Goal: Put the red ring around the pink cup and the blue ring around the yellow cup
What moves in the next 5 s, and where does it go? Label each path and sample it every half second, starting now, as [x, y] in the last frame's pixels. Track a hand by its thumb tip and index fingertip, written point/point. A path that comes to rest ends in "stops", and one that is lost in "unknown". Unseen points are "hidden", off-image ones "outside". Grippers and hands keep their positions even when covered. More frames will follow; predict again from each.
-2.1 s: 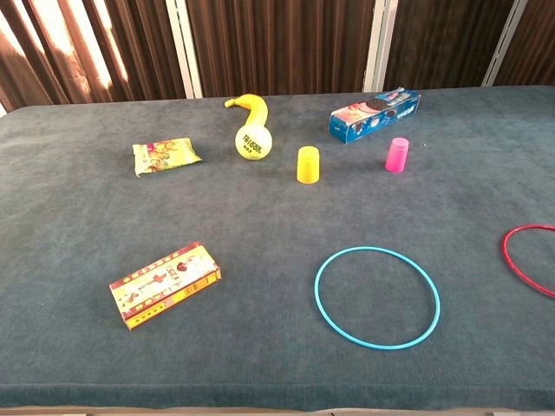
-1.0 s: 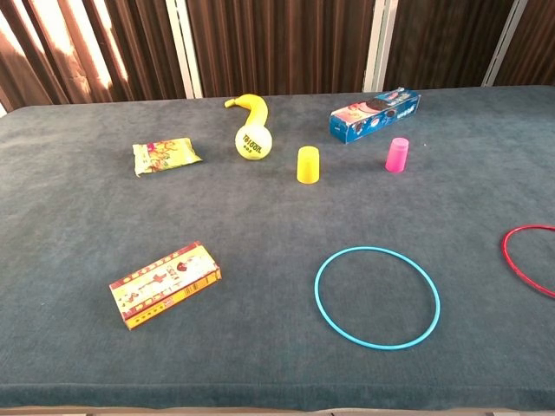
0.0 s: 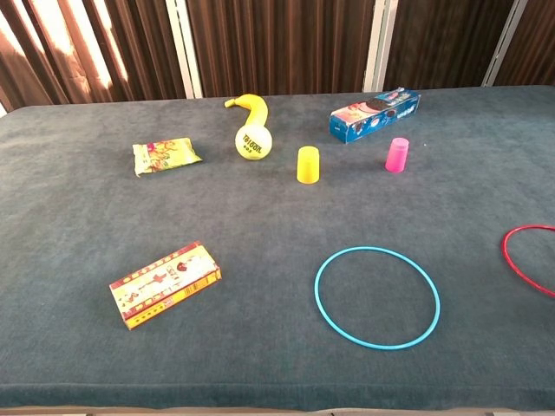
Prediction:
red ring: [553, 263] [553, 263] [553, 263] [553, 263] [553, 262] [553, 246] [543, 185] [480, 139] [423, 131] [405, 150] [405, 155]
right robot hand: outside outside outside outside outside outside outside [506, 173]/[504, 167] [442, 156]/[441, 151] [422, 174]/[420, 168] [423, 177]/[421, 173]

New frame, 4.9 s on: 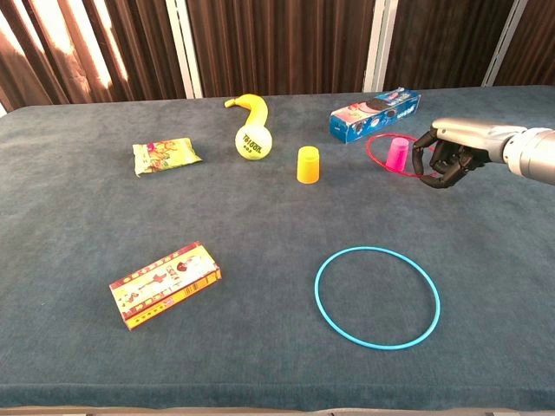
red ring: [404, 155] [408, 157] [402, 167] stops
blue ring: [377, 297] [377, 297] [377, 297] [377, 297] [377, 297] [377, 297] [377, 297] [372, 295] [371, 295] [392, 266] [376, 210]
right robot hand: [421, 178]/[420, 173] [427, 176]/[426, 172] [421, 183]/[415, 171] [419, 201]/[403, 175] [443, 246]/[426, 225] [459, 314]/[439, 296] [442, 335]/[430, 322] [419, 340]/[414, 329] [414, 341]/[413, 333] [413, 324]/[419, 313] [392, 261]/[396, 250]

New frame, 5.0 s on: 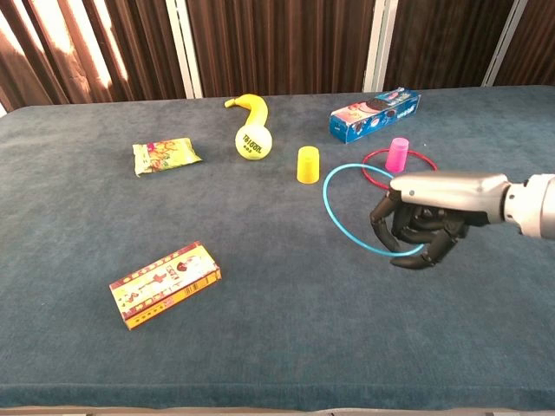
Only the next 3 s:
blue ring: [376, 210] [321, 154] [314, 163] [310, 174] [310, 183] stops
right robot hand: [392, 261]/[396, 250] [326, 196]/[331, 186] [313, 198]/[317, 190] [314, 202]/[316, 193] [323, 199]/[304, 176] [347, 211]/[304, 153] outside

